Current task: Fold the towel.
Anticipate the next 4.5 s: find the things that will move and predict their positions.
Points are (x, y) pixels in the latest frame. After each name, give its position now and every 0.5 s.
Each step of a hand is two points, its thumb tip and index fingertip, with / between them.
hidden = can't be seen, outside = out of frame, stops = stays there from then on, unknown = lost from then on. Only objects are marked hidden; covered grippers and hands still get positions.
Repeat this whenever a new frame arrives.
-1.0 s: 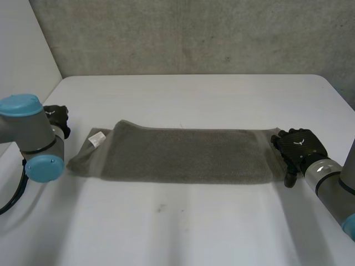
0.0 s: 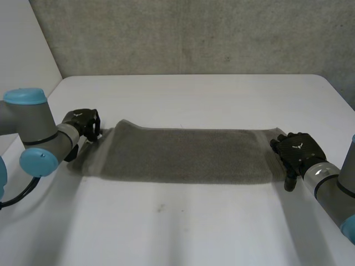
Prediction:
gray towel: (180, 155) (180, 155) (180, 155) (180, 153) (211, 157) (206, 159) (190, 160) (184, 160) (177, 162) (174, 162)
left hand: (94, 140)/(98, 134) (77, 140)/(80, 133) (85, 144)/(87, 113) (90, 146)/(87, 104) (91, 152)/(89, 108) (96, 155)/(94, 110) (106, 151)/(106, 103) (120, 143)/(121, 92) (123, 135)/(123, 82) (140, 156)/(138, 109)
right hand: (288, 189)/(272, 143) (290, 190)/(272, 143) (296, 187)/(280, 141) (297, 175)/(283, 147) (282, 129)/(268, 103) (206, 145)/(187, 119) (175, 159)/(155, 132) (201, 142)/(186, 117) (186, 143)/(168, 115) (189, 165)/(171, 128)

